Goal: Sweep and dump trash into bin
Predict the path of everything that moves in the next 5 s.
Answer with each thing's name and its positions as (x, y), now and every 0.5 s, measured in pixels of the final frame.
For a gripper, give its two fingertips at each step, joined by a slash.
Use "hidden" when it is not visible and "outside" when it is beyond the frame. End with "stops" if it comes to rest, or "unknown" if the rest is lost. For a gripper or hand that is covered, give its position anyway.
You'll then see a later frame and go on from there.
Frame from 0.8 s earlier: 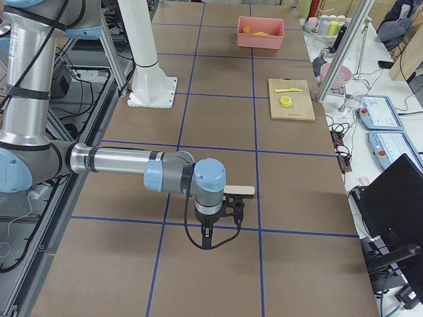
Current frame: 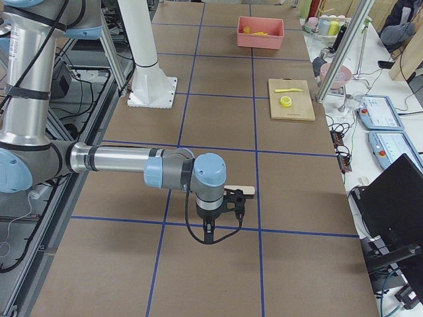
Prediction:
beige dustpan: hidden hidden (240, 40) (236, 47) (228, 59) (224, 65) (223, 69) (221, 72) stops
robot's left gripper: outside (246, 6)/(243, 8) (237, 23)/(233, 24) (227, 39)/(223, 39) (227, 51)/(223, 51) (227, 56)/(223, 56) (225, 62)/(221, 61) (225, 62)/(221, 61) (230, 60)/(217, 59) (231, 52)/(218, 51) (245, 28)/(232, 29)

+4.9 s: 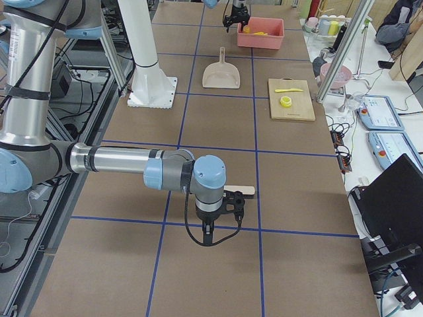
robot's left gripper: (242, 33)/(229, 34) (254, 12)/(243, 16) outside outside outside outside stops

